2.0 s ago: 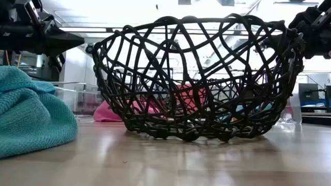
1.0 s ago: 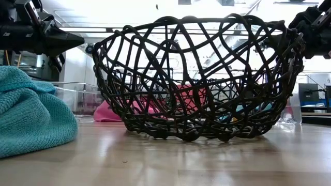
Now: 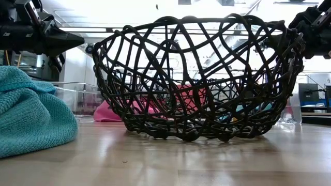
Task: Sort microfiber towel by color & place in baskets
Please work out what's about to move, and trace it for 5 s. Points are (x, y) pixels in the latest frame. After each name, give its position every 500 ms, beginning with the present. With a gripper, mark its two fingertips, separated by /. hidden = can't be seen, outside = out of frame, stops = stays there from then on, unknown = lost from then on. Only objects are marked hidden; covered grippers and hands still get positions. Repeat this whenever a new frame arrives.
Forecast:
robot's left gripper: (84, 42)/(84, 42) (84, 41)/(84, 41) (85, 13)/(85, 13) (127, 39)/(127, 39) (123, 70)/(123, 70) (137, 66)/(137, 66) (131, 82)/(129, 82) (121, 108)/(116, 111) (113, 106)/(112, 106) (124, 53)/(123, 53) (128, 88)/(125, 87)

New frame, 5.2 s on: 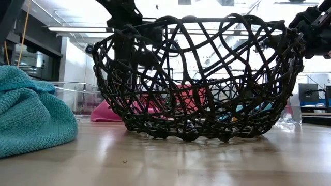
pink microfiber towel: (125, 111) (125, 111) (133, 82) (116, 52) (88, 60) (84, 88) (80, 96) (82, 98) (85, 100) (87, 102) (87, 102)
robot's left gripper: (126, 98)/(123, 100) (121, 114)/(119, 120) (131, 79)/(131, 79) outside (98, 18)/(98, 18) (94, 46)/(94, 46) (87, 72)/(87, 72) (86, 60)/(91, 60) (102, 27)/(105, 15) (61, 29)/(39, 13) (50, 95)/(14, 93)

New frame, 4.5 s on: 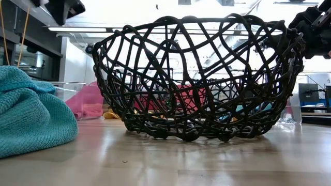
pink microfiber towel: hidden hidden hidden hidden (45, 74) (79, 27) (101, 29) (100, 47) (89, 60) (82, 73) hidden
teal microfiber towel: (31, 115) (31, 115) (31, 114) (34, 112) (48, 75) (44, 102) (45, 114) stops
robot's left gripper: (62, 27)/(42, 11) (50, 92)/(14, 89) (50, 116)/(19, 118) (39, 77)/(38, 77) outside outside outside (98, 3)/(98, 3) (92, 31)/(92, 31) (83, 44)/(83, 44) (87, 82)/(87, 82)

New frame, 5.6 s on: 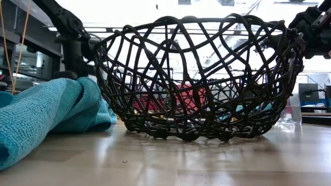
yellow microfiber towel: (229, 116) (229, 116) (229, 116) (229, 116) (229, 116) (229, 116) (229, 116) (229, 116) (229, 116) (227, 116) (218, 107)
robot's left gripper: (79, 105)/(79, 105) (77, 113)/(77, 113) (84, 92)/(82, 92) (79, 70)/(77, 68) (128, 32)/(129, 20) (139, 1)/outside outside outside (103, 5)/outside (112, 11)/outside outside
robot's right gripper: (263, 53)/(263, 53) (263, 53)/(263, 53) (263, 53)/(263, 53) (263, 53)/(263, 53) (262, 53)/(262, 53) (269, 16)/(269, 16) (221, 6)/(221, 6) (191, 59)/(197, 62) (227, 111)/(239, 110) (231, 129)/(240, 126) (219, 111)/(219, 111)

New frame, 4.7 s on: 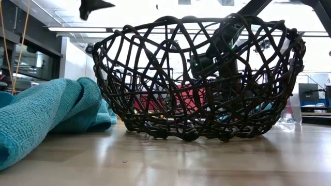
yellow microfiber towel: (227, 116) (212, 100) (210, 53) (195, 15) (203, 16) (199, 58) (206, 72) (210, 99) (206, 106) stops
robot's left gripper: (116, 5)/outside outside outside outside outside outside outside outside outside outside outside
robot's right gripper: (231, 129)/(235, 127) (206, 71)/(206, 71) (208, 8)/(208, 8) outside outside outside (204, 1)/(205, 5) outside/(196, 7) (144, 40)/(155, 52) (134, 82)/(146, 88) (149, 114)/(162, 115)

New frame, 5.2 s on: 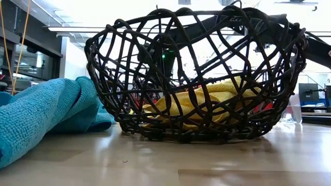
yellow microfiber towel: (131, 114) (131, 114) (131, 114) (131, 114) (131, 114) (131, 114) (137, 114) (143, 113) stops
robot's left gripper: outside outside (106, 20)/(110, 7) (103, 43)/(109, 33) (129, 65)/(134, 64) (127, 106)/(127, 106) (136, 117)/(136, 117) (143, 103)/(143, 103) (127, 52)/(127, 52) (99, 45)/(99, 45) (101, 39)/(101, 39)
robot's right gripper: (147, 114)/(160, 114) (137, 94)/(149, 100) (142, 113)/(143, 113) (142, 84)/(142, 84) (183, 15)/(183, 15) (197, 11)/(197, 11) (196, 8)/(196, 8) (201, 13)/(201, 13) (179, 25)/(179, 25) (144, 88)/(145, 88) (141, 119)/(154, 120)

